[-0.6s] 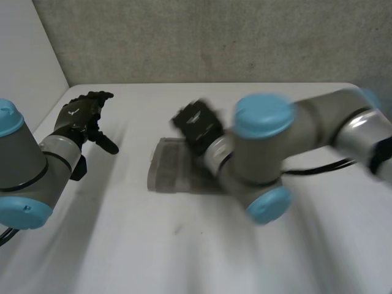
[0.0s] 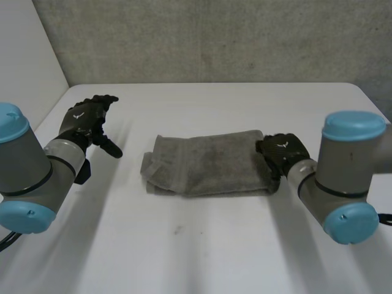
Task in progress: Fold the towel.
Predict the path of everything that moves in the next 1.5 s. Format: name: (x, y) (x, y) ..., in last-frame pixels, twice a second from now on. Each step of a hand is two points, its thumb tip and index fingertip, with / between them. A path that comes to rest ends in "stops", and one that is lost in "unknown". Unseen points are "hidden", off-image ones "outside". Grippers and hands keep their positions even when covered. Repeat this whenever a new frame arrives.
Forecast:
gray towel: (208, 164) (208, 164) (225, 168) (203, 173)
left hand: (119, 155)/(117, 99) (125, 158)/(123, 102) (129, 159)/(128, 102) (135, 131)/(133, 67)
right hand: (271, 186)/(257, 149) (267, 198)/(254, 162) (290, 176)/(285, 150) (179, 204)/(156, 181)

